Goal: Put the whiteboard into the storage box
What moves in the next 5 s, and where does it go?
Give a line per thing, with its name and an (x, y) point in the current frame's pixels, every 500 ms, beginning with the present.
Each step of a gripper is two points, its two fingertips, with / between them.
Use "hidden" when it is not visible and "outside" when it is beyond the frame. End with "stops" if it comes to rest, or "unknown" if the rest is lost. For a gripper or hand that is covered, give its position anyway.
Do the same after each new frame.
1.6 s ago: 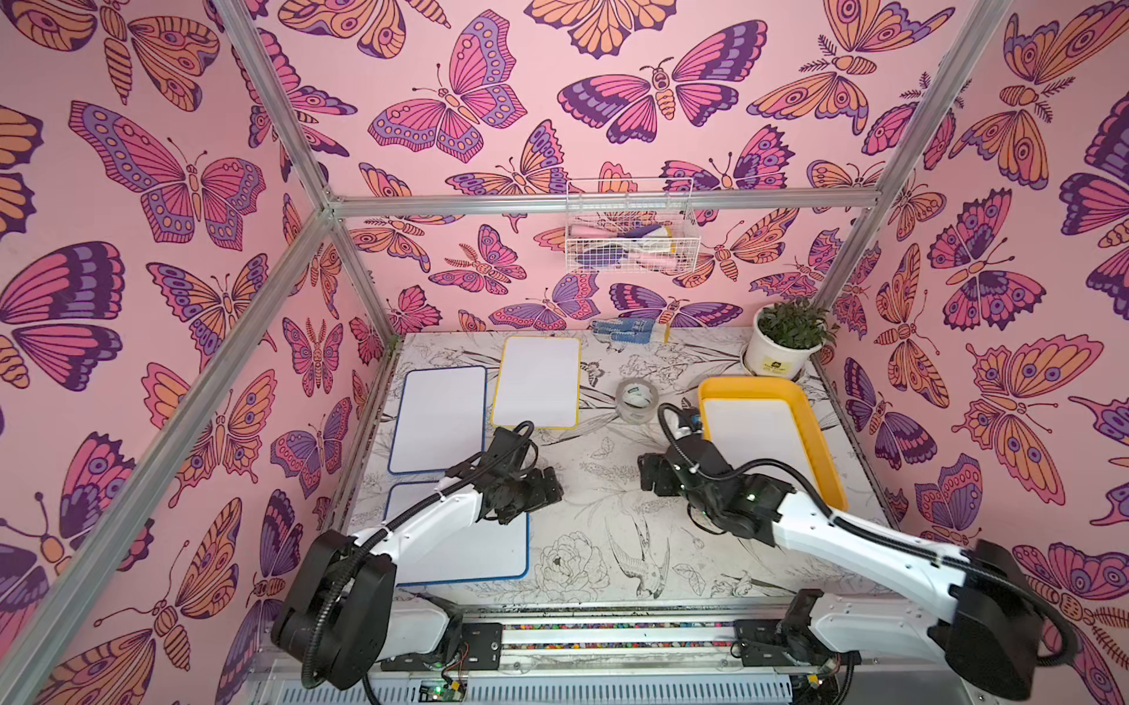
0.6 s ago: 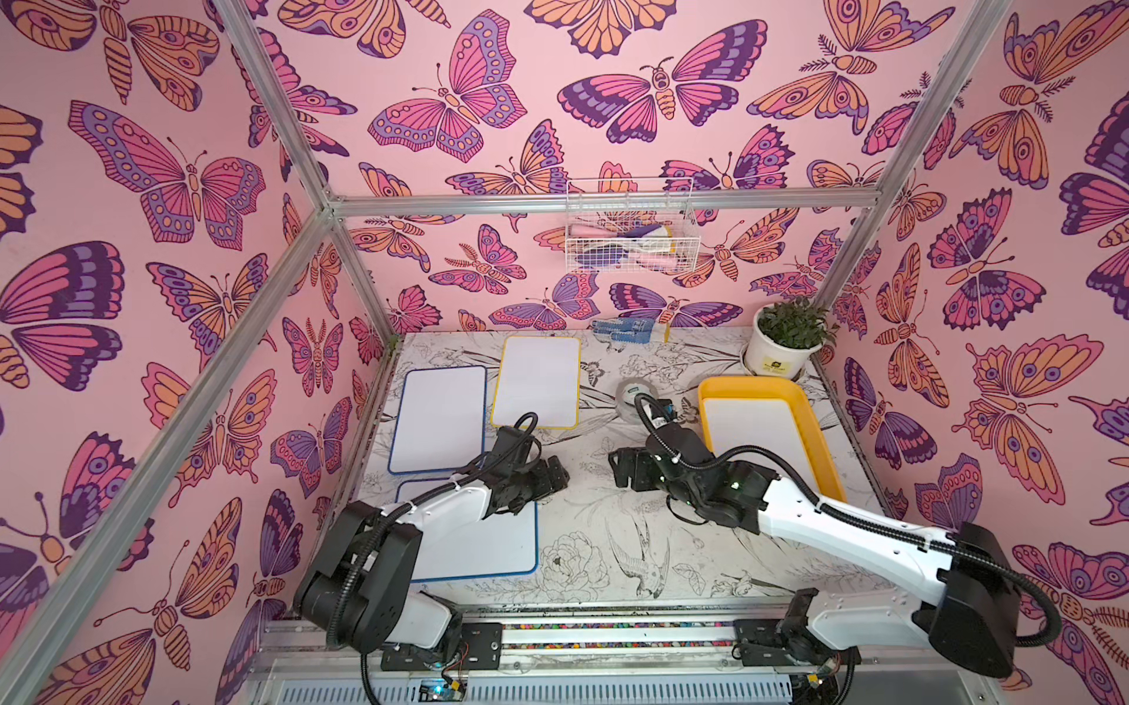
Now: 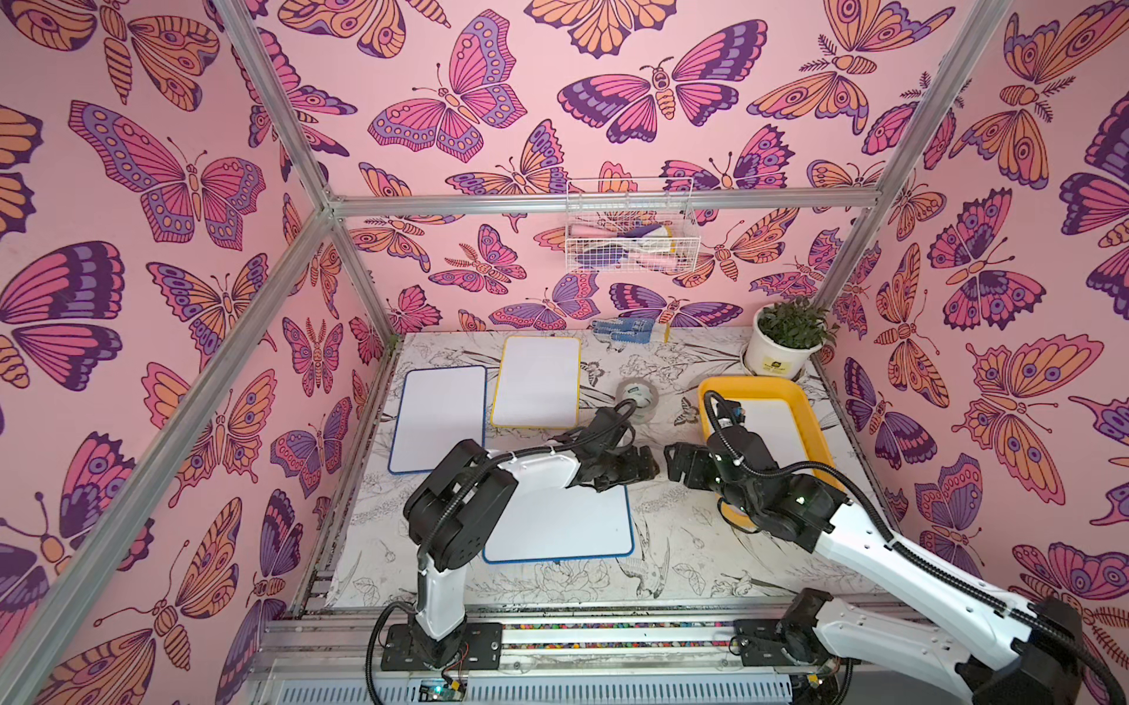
blue-framed whiteboard: (559, 509) (562, 509) (564, 509) (564, 509) (569, 505) (579, 497) (584, 493) (589, 492) (596, 493) stops
robot's left gripper: (624, 479)/(658, 470) (568, 482)/(604, 469) (499, 507)/(537, 486) (480, 519)/(517, 493) (499, 502)/(533, 480) (511, 488)/(548, 472) (514, 487)/(551, 474) (521, 488)/(557, 474) (529, 491)/(563, 476) (531, 491)/(564, 475) (537, 484)/(572, 471)
robot's right gripper: (665, 450)/(707, 456) (651, 456)/(692, 461) (598, 493)/(636, 493) (598, 494)/(637, 495) (603, 491)/(641, 495) (611, 479)/(648, 489) (615, 473)/(651, 487) (620, 474)/(660, 483) (629, 478)/(671, 490) stops

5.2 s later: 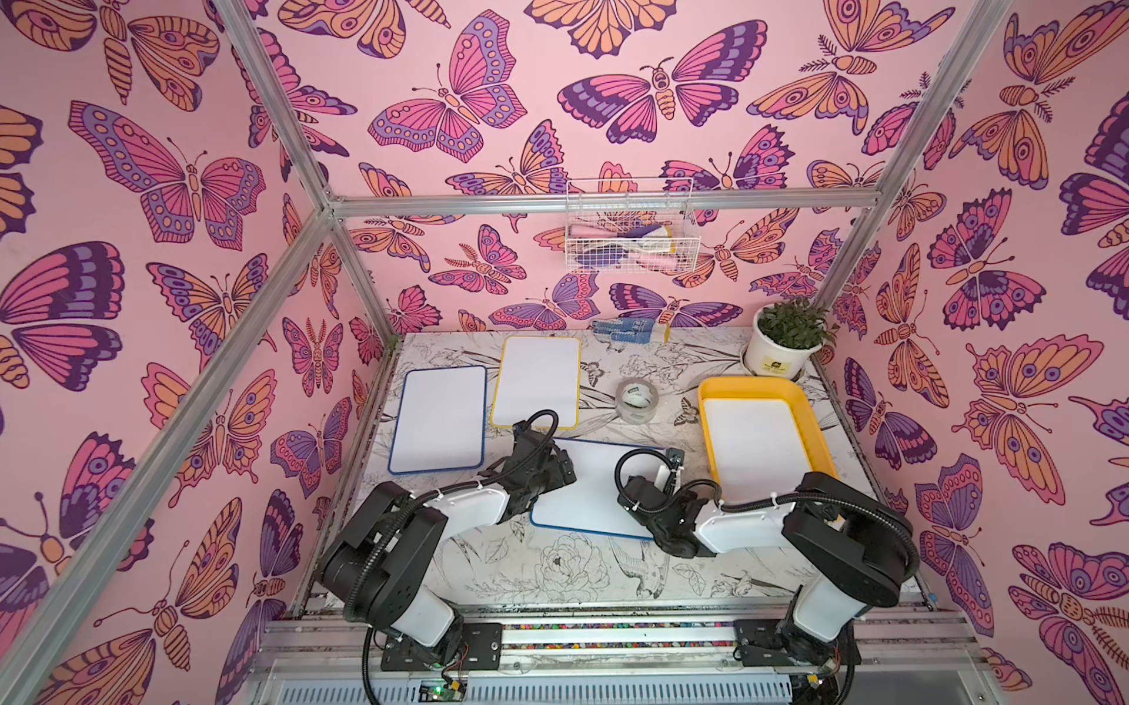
blue-framed whiteboard: (602, 488) (594, 484) (591, 483) (601, 490) (606, 489) (608, 485) (610, 486) (613, 488) (627, 478) (702, 418) (807, 405)
robot's left gripper: (537, 481)/(572, 469) (524, 479)/(561, 467) (521, 479)/(557, 467) (533, 479)/(568, 467) (539, 479)/(574, 468) (542, 480)/(576, 468) (544, 480)/(577, 468) (548, 482)/(581, 470) (533, 498)/(570, 483) (545, 446)/(589, 441) (615, 430)/(657, 462)
robot's right gripper: (631, 482)/(673, 492) (628, 462)/(658, 485) (640, 455)/(657, 487) (638, 474)/(652, 511) (643, 468)/(658, 499) (649, 469)/(658, 489) (650, 482)/(653, 488) (655, 487)/(656, 489) (666, 482)/(667, 483) (731, 430)/(731, 431) (825, 433)/(826, 436)

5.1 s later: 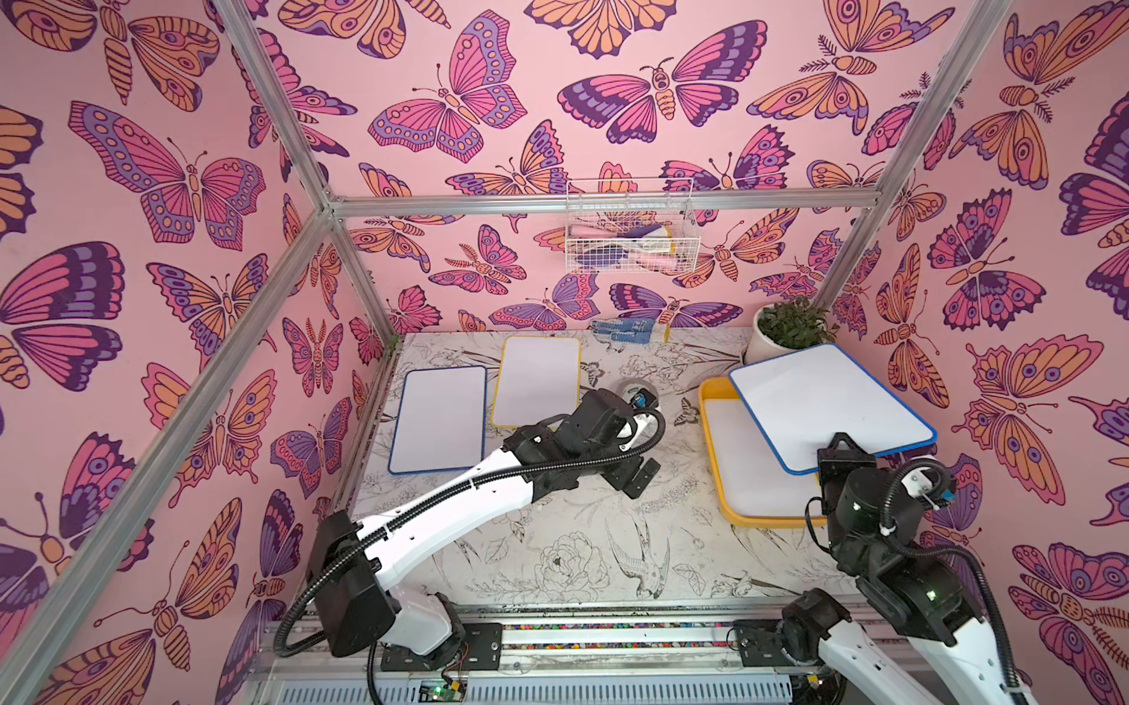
blue-framed whiteboard: (829, 405) (815, 416) (803, 426) (786, 441) (780, 446) (774, 446) (769, 453) (765, 456) stops
robot's left gripper: (618, 434)/(657, 469) (625, 447)/(658, 489) (625, 446)/(659, 487) (621, 445)/(656, 482) (618, 444)/(654, 480) (615, 442)/(651, 476) (610, 438)/(647, 470) (587, 424)/(627, 448) (557, 413)/(599, 431) (534, 410)/(576, 420) (534, 428)/(575, 433)
robot's right gripper: (839, 433)/(839, 436) (821, 434)/(820, 437) (810, 440)/(810, 443) (797, 452)/(796, 455) (789, 455)/(789, 458) (785, 459)/(782, 474) (786, 470)/(784, 496) (776, 461)/(778, 508) (773, 464)/(778, 512) (764, 470)/(778, 519) (770, 465)/(795, 509)

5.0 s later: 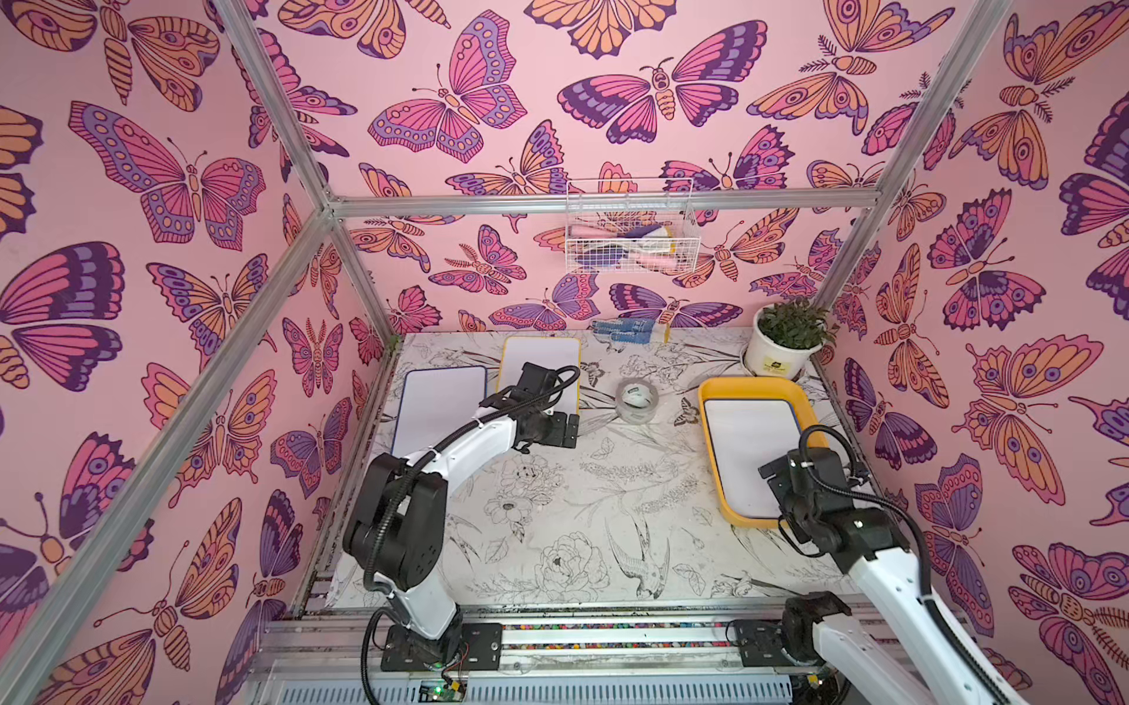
yellow-framed whiteboard: (536, 381) (536, 381) (536, 381) (536, 381) (541, 393) (552, 418) (557, 449) (559, 460) stops
robot's left gripper: (534, 428)/(575, 433) (528, 420)/(567, 415) (524, 419)/(561, 413) (525, 419)/(561, 412) (527, 433)/(563, 426) (543, 468)/(582, 466) (549, 525)/(592, 523) (541, 490)/(586, 487) (508, 483)/(552, 472) (508, 473)/(548, 461) (509, 468)/(549, 457)
robot's right gripper: (770, 465)/(795, 509) (722, 438)/(764, 458) (666, 439)/(711, 442) (662, 439)/(707, 441) (662, 436)/(707, 439) (665, 434)/(710, 438) (656, 441)/(700, 445) (639, 452)/(681, 457) (614, 458)/(654, 464) (597, 463)/(637, 471) (587, 460)/(628, 466)

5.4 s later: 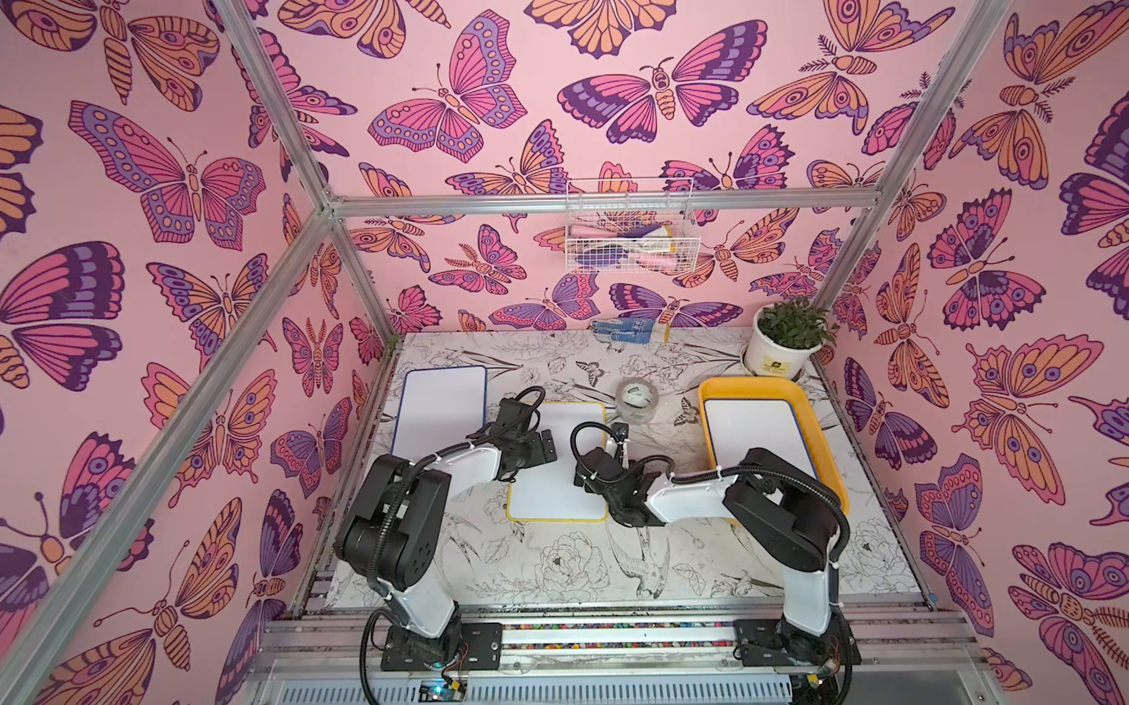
robot's right gripper: (582, 459)/(622, 464) (568, 459)/(609, 462) (575, 452)/(608, 473) stops

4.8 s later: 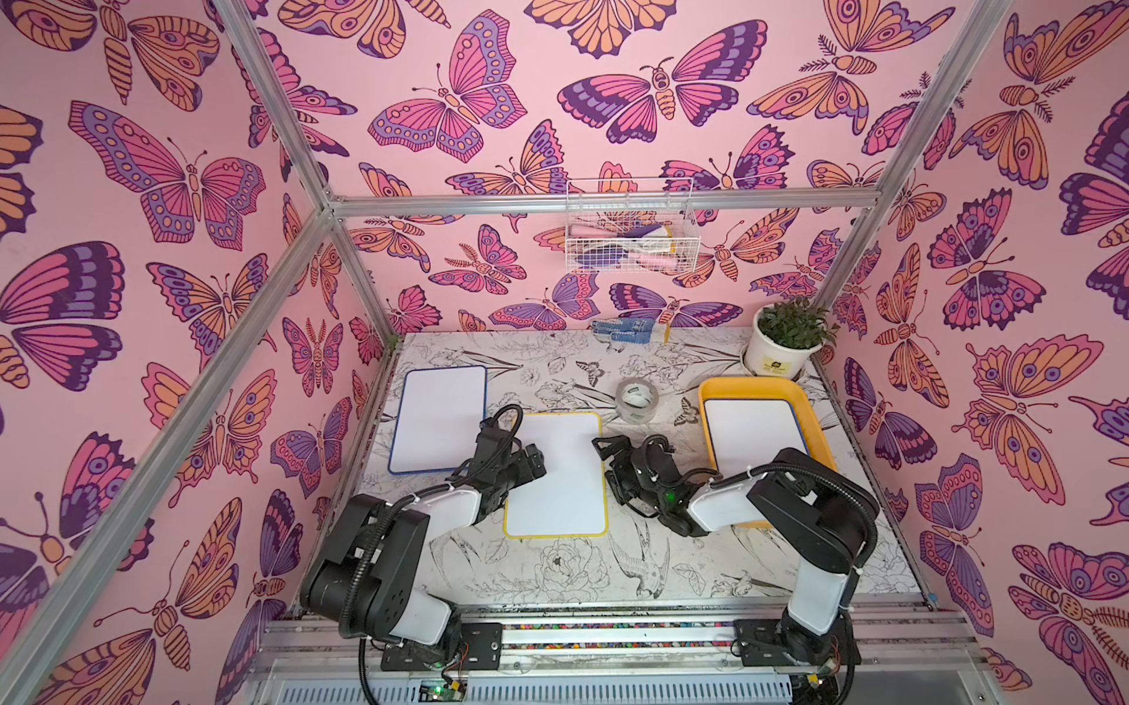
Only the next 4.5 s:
yellow-framed whiteboard: (556, 472) (573, 479) (580, 481) (580, 479) stops
robot's left gripper: (510, 473)/(544, 458) (521, 482)/(553, 467) (528, 485)/(558, 467) (528, 486)/(558, 466) (530, 477)/(561, 458) (530, 468)/(560, 452) (524, 466)/(555, 450) (532, 467)/(561, 452) stops
robot's right gripper: (592, 443)/(604, 474) (585, 463)/(619, 480) (590, 456)/(633, 460) (594, 472)/(636, 477) (585, 468)/(626, 474) (592, 440)/(621, 461) (595, 435)/(614, 466) (587, 447)/(603, 480) (589, 446)/(605, 467) (595, 451)/(605, 462)

